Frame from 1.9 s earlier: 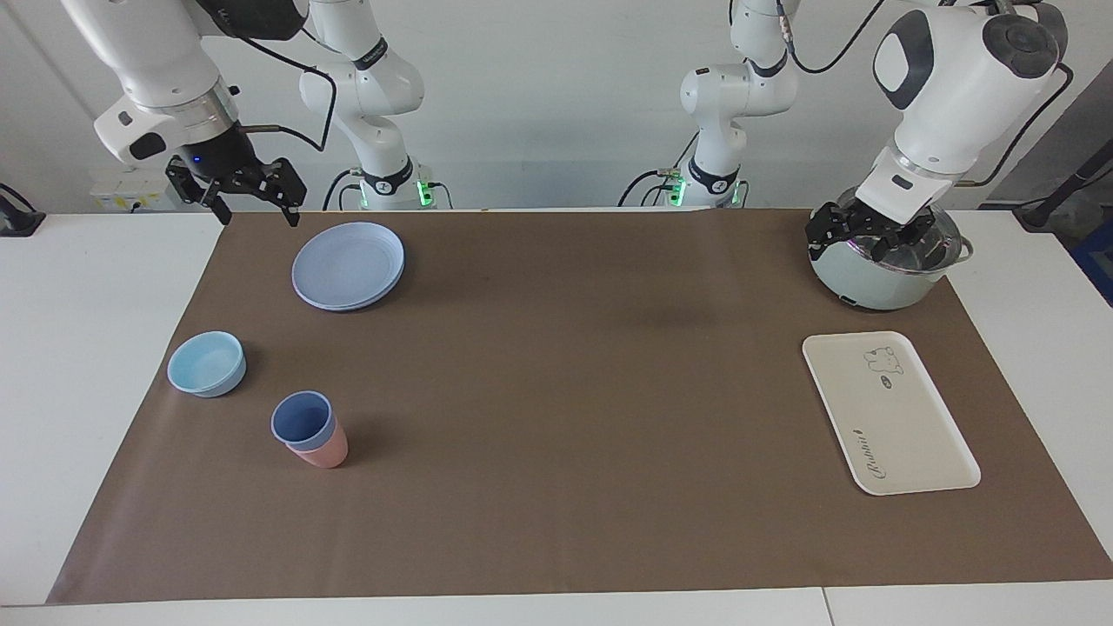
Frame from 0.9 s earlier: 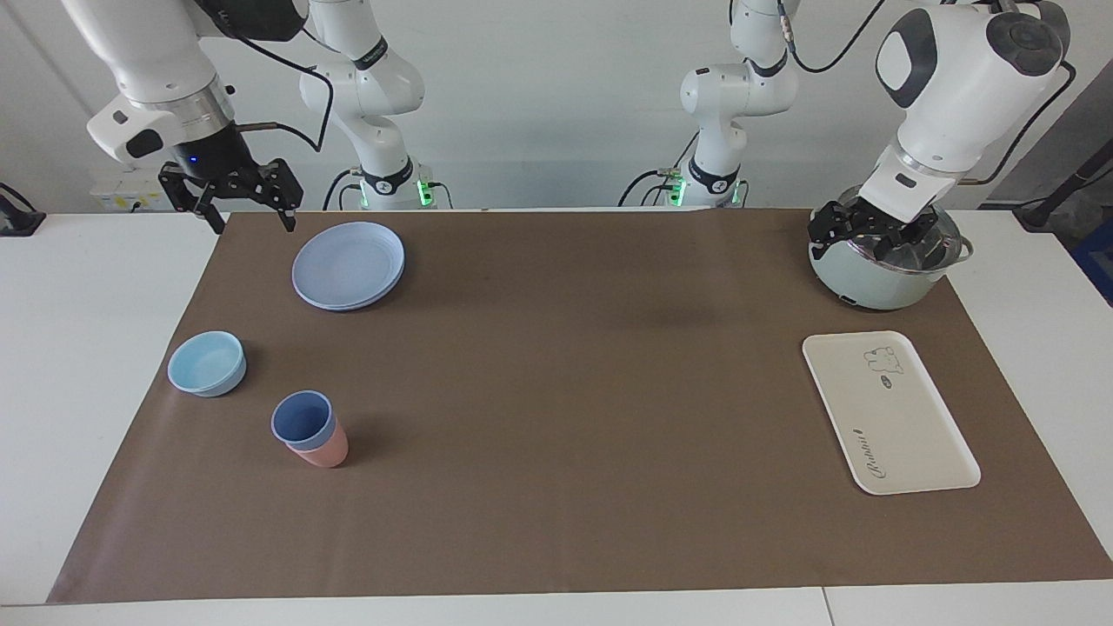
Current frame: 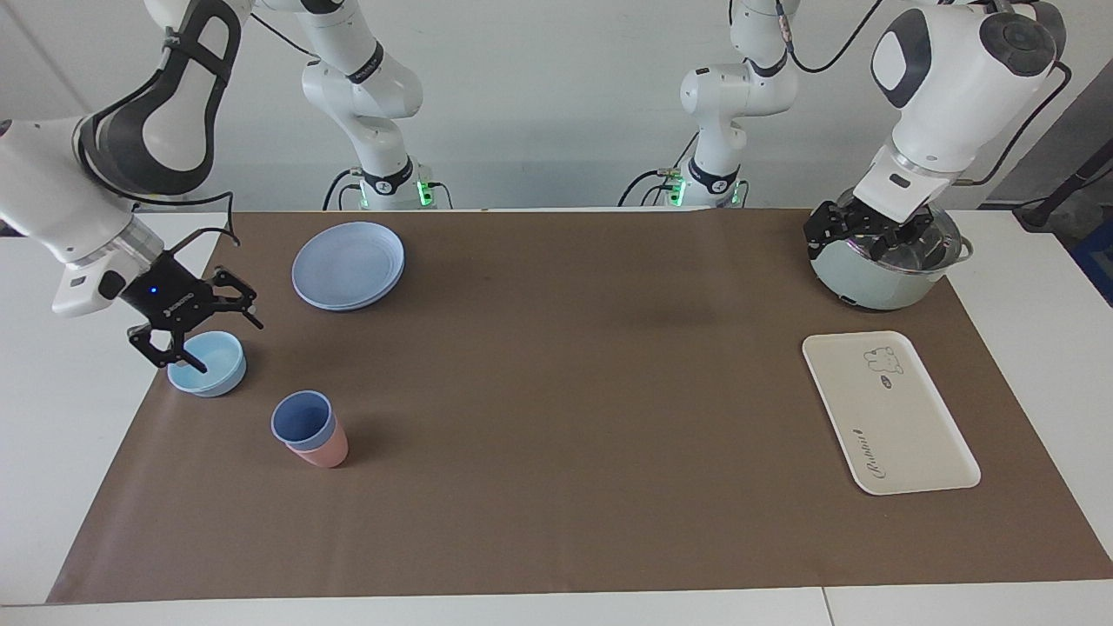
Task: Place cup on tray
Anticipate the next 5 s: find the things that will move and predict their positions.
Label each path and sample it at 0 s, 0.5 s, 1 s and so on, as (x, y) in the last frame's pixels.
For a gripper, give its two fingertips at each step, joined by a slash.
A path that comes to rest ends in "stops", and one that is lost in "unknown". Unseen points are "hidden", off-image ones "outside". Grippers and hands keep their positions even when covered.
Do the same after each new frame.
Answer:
blue cup: (308, 426) (308, 426) (308, 426) (308, 426) (308, 426) (308, 426) (308, 426) (308, 426) (308, 429) (308, 428) (303, 401)
pink cup: (315, 436) (315, 436) (315, 436) (315, 436) (315, 436) (315, 436) (315, 436) (315, 436) (316, 438) (318, 437) (310, 408)
robot's right gripper: (206, 369)/(258, 329) (228, 409)/(270, 363) (249, 433)/(285, 386) (261, 445)/(297, 398) (270, 449)/(307, 403) (284, 455)/(322, 410) (294, 457)/(332, 411) (298, 462)/(337, 416) (303, 465)/(343, 420) (312, 464)/(346, 425) (303, 450)/(338, 410)

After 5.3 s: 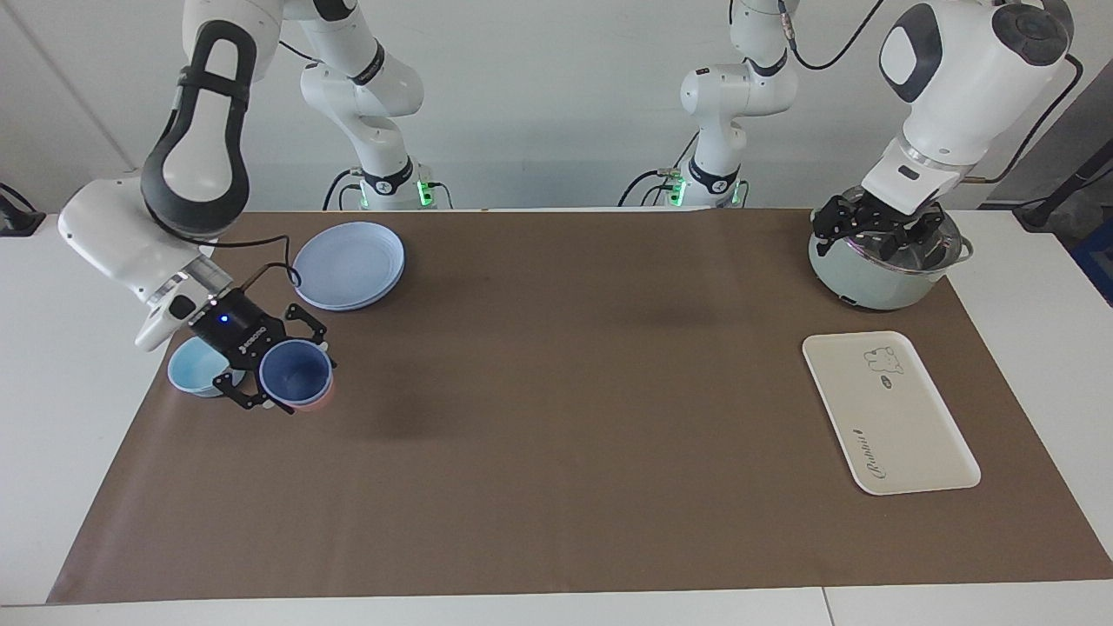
blue cup: (297, 374) (402, 288) (467, 262) (501, 255) (507, 254) (506, 254) (522, 253) (680, 294) (856, 339) (922, 352) (916, 379)
pink cup: (303, 381) (395, 292) (453, 267) (477, 261) (479, 261) (478, 261) (480, 263) (468, 276) (441, 301) (378, 360) (356, 407)
robot's left gripper: (824, 250)/(883, 253) (799, 253)/(852, 260) (687, 269)/(715, 273) (570, 259)/(599, 264) (530, 251)/(553, 256) (530, 253)/(535, 254) (559, 257)/(561, 258) (729, 307)/(731, 307) (901, 326)/(904, 326) (949, 347)/(951, 346) (951, 376)/(953, 375)
robot's right gripper: (295, 413)/(334, 372) (380, 326)/(415, 288) (455, 292)/(483, 257) (485, 284)/(509, 251) (483, 286)/(507, 253) (482, 287)/(506, 253) (484, 290)/(508, 257) (481, 293)/(506, 260) (434, 328)/(467, 292) (374, 403)/(411, 361) (332, 441)/(367, 399)

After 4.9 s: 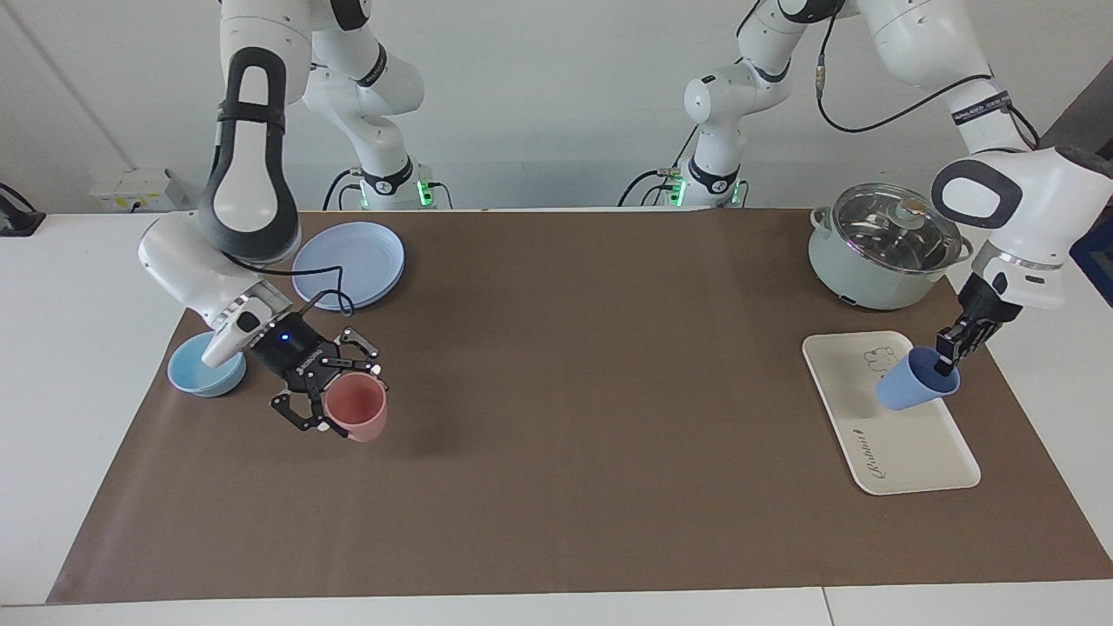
pink cup: (356, 407) (350, 417) (340, 431) stops
robot's left gripper: (947, 372)/(949, 371) (950, 382)/(952, 381) (948, 370)/(980, 362) (854, 334)/(911, 330) (856, 236)/(919, 231) (857, 237)/(918, 232) (840, 245)/(898, 241) (836, 242)/(894, 239) (844, 250)/(903, 247) (845, 250)/(903, 247) (841, 230)/(899, 227)
robot's right gripper: (343, 437)/(380, 396) (325, 457)/(358, 417) (336, 455)/(367, 416) (334, 453)/(370, 408) (320, 446)/(359, 400) (295, 398)/(337, 347) (296, 355)/(348, 313) (262, 287)/(325, 269) (229, 221)/(293, 218) (218, 202)/(284, 200) (221, 189)/(288, 186)

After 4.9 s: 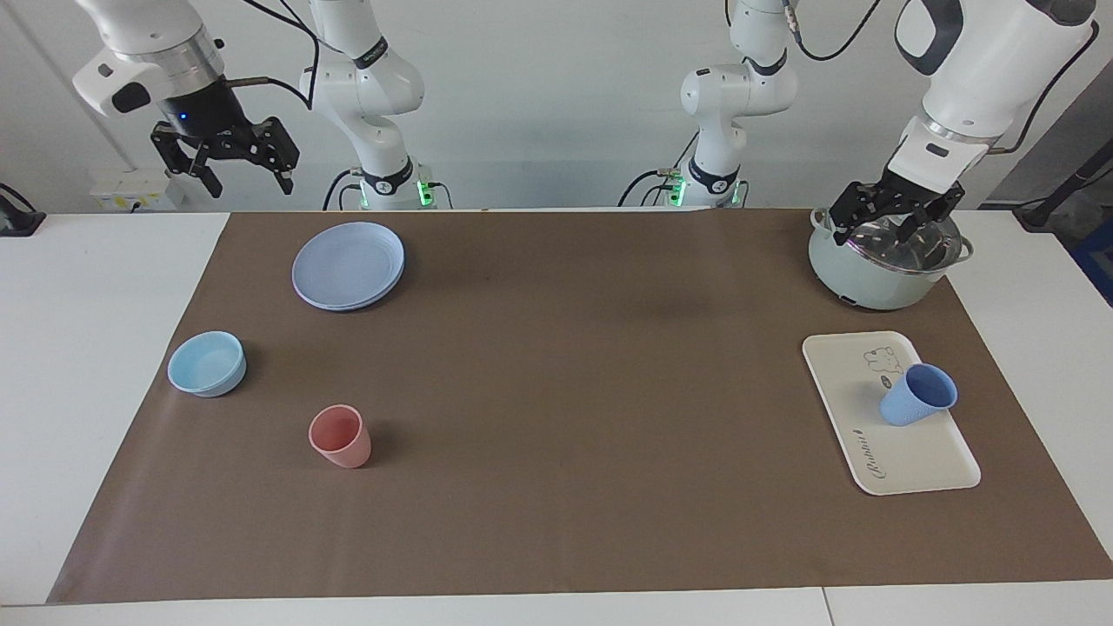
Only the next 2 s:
robot's right gripper: (220, 193)/(287, 191) (216, 211)/(284, 210) (223, 225)/(289, 224) stops

